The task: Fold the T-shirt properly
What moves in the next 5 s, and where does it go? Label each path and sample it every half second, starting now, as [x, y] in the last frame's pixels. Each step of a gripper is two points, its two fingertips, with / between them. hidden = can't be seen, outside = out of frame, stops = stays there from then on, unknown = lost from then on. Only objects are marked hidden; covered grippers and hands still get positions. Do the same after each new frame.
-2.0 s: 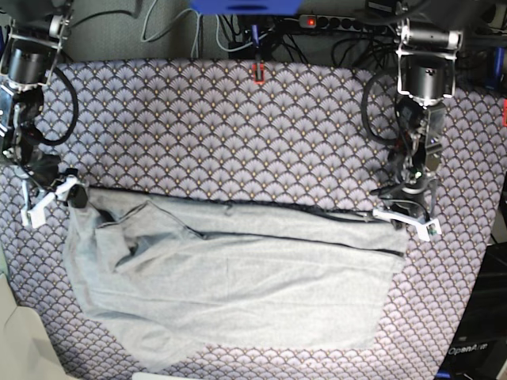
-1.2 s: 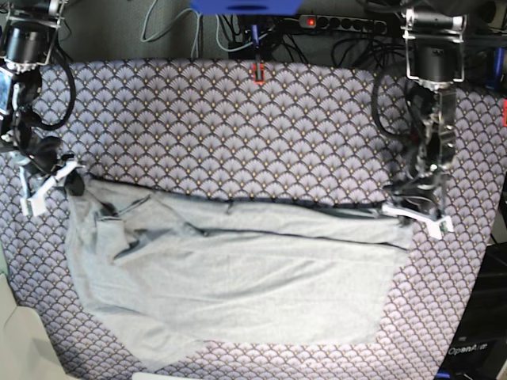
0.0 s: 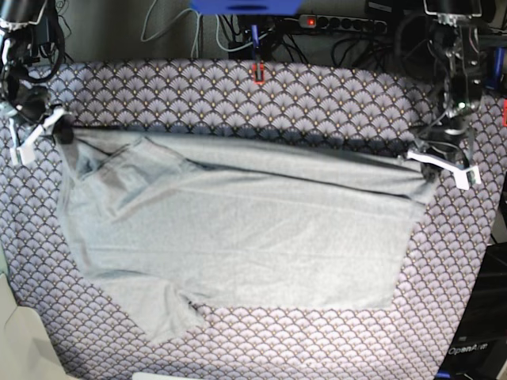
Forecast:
grey T-shirt: [231, 226] [233, 203] [235, 187] [236, 178] [237, 175] stops
robot's left gripper: [429, 178]/[427, 178] [431, 148]/[429, 149] [426, 117]/[425, 118] [433, 102]/[432, 102] [430, 106]/[429, 106] [433, 106]/[416, 110] [440, 103]/[421, 107] [471, 111]/[452, 116] [457, 118]/[457, 118] stops
robot's right gripper: [70, 140]/[68, 140] [70, 117]/[68, 117] [74, 98]/[72, 98] [70, 90]/[67, 90] [72, 87]/[69, 87] [66, 87]/[53, 88] [37, 93]/[23, 91] [40, 95]/[34, 95] [79, 89]/[78, 89] [66, 92]/[65, 92] [75, 94]/[73, 94]

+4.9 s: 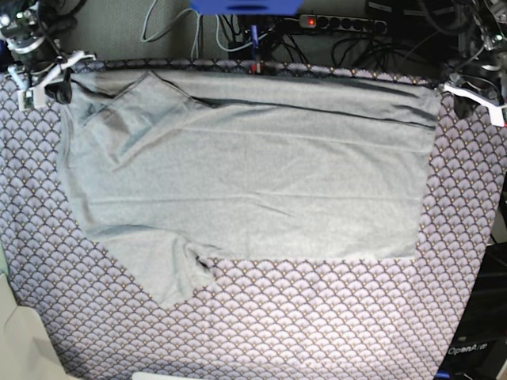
robot's right gripper: [71, 100]/[70, 100] [93, 81]/[91, 82] [106, 84]/[104, 84] [89, 92]/[88, 92] [113, 95]/[100, 98] [133, 86]/[115, 90] [143, 85]/[122, 90] [144, 97]/[125, 101] [133, 107]/[131, 107] [124, 137]/[123, 138] [122, 148]/[119, 149]

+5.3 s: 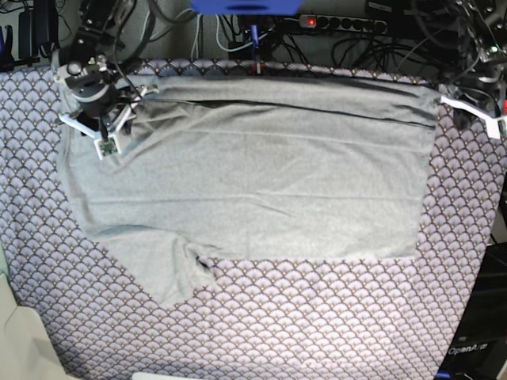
robot's left gripper: [457, 129]/[457, 129] [455, 124]/[455, 124] [456, 125]/[456, 125] [456, 125]/[456, 125] [454, 124]/[454, 124] [453, 123]/[452, 123] [456, 129]/[456, 129] [456, 129]/[456, 129] [455, 122]/[455, 122] [457, 119]/[457, 119] [462, 128]/[461, 128]
robot's right gripper: [129, 130]/[115, 135] [120, 115]/[100, 121] [124, 96]/[104, 102] [135, 95]/[115, 102] [144, 99]/[124, 106] [152, 109]/[132, 117] [151, 107]/[135, 114] [134, 138]/[133, 139] [180, 167]/[179, 168] [175, 194]/[172, 197] [149, 214]/[145, 216]

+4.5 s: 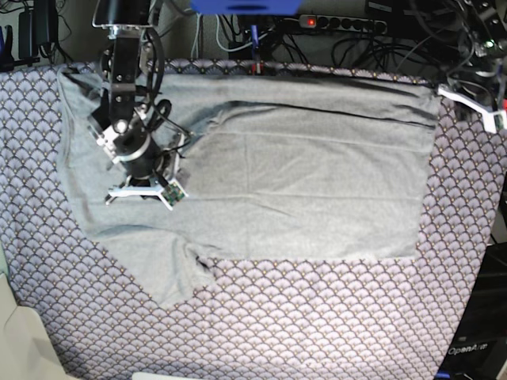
robot's left gripper: [458, 122]/[458, 122] [461, 128]/[461, 128] [442, 122]/[442, 122] [438, 132]/[418, 130] [433, 132]/[415, 130] [431, 141]/[413, 141] [424, 133]/[412, 133] [424, 155]/[423, 155] [439, 161]/[439, 162] [435, 161]/[432, 161] [443, 170]/[427, 172]
robot's right gripper: [175, 194]/[172, 197] [146, 213]/[143, 215] [147, 211]/[144, 213] [149, 193]/[146, 195] [150, 188]/[147, 190] [143, 187]/[140, 189] [140, 188]/[137, 190] [140, 188]/[137, 190] [136, 181]/[133, 183] [132, 174]/[129, 176] [132, 168]/[129, 170]

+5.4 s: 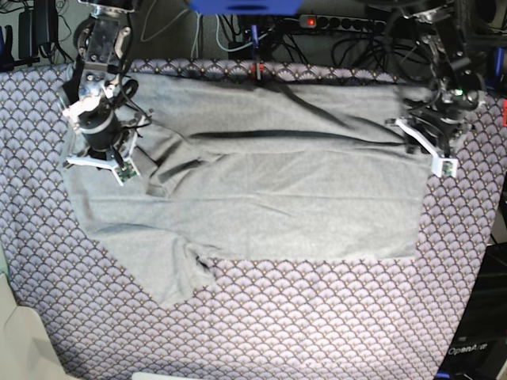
robot's left gripper: [421, 152]/[409, 151] [413, 137]/[413, 137] [409, 174]/[409, 174] [432, 182]/[431, 182] [445, 229]/[424, 229] [418, 246]/[397, 246] [428, 247]/[407, 247] [437, 253]/[416, 253] [435, 251]/[413, 251] [433, 253]/[411, 253] [423, 245]/[395, 250]
robot's right gripper: [128, 167]/[125, 169] [128, 168]/[125, 170] [128, 167]/[125, 169] [125, 173]/[122, 175] [125, 251]/[107, 261] [115, 248]/[97, 257] [98, 233]/[79, 239] [105, 223]/[90, 228] [89, 233]/[87, 234] [96, 233]/[94, 234] [101, 223]/[99, 224]

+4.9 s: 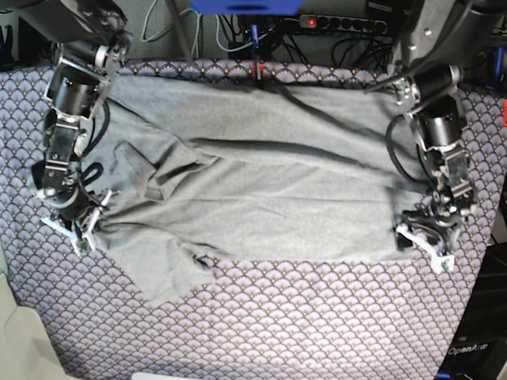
grey T-shirt: [238, 177] [239, 177] [239, 177] [241, 177] [242, 172] [244, 158] [246, 142] [246, 133] [243, 127] [240, 125] [242, 122]
robot's left gripper: [425, 245]/[397, 248] [413, 251]/[386, 257] [405, 251]/[387, 255] [408, 250]/[407, 250] [423, 255]/[421, 255] [425, 223]/[424, 223] [444, 200]/[443, 200] [451, 180]/[449, 180] [455, 160]/[454, 160] [445, 131]/[444, 131] [445, 129]/[444, 129]
robot's right gripper: [100, 227]/[98, 228] [102, 218]/[100, 218] [102, 218]/[99, 218] [100, 219]/[98, 220] [87, 220]/[84, 221] [79, 193]/[77, 194] [79, 167]/[77, 168] [77, 141]/[74, 142] [54, 126]/[51, 127] [52, 105]/[50, 105] [43, 87]/[42, 87]

